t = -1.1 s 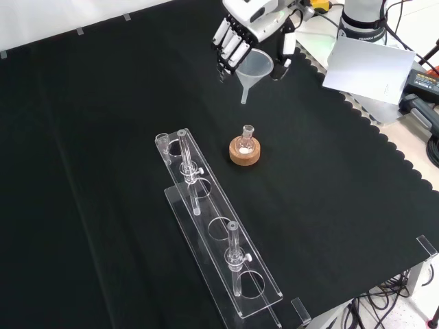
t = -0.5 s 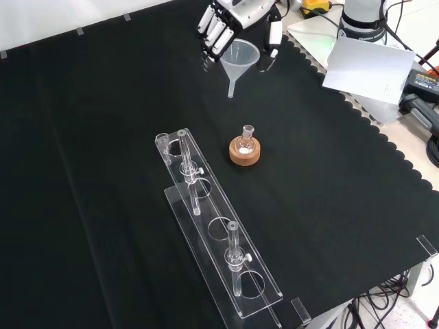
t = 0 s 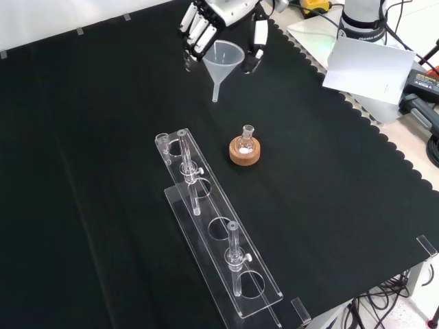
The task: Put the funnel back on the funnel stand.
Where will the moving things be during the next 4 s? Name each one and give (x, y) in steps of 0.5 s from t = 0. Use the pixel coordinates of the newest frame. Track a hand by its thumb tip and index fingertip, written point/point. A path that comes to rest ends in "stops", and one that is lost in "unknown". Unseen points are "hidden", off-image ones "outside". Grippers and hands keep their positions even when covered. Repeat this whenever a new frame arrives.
translucent plastic funnel: (222, 64) (207, 78) (191, 92) (182, 104) (184, 111) (185, 118) (184, 124) (175, 138) (174, 138)
five-fingered robot hand: (248, 71)/(193, 64) (233, 86)/(177, 80) (218, 101)/(161, 96) (208, 113)/(151, 109) (210, 119)/(154, 118) (212, 126)/(157, 126) (213, 128)/(157, 130) (216, 128)/(154, 132) (226, 125)/(158, 126)

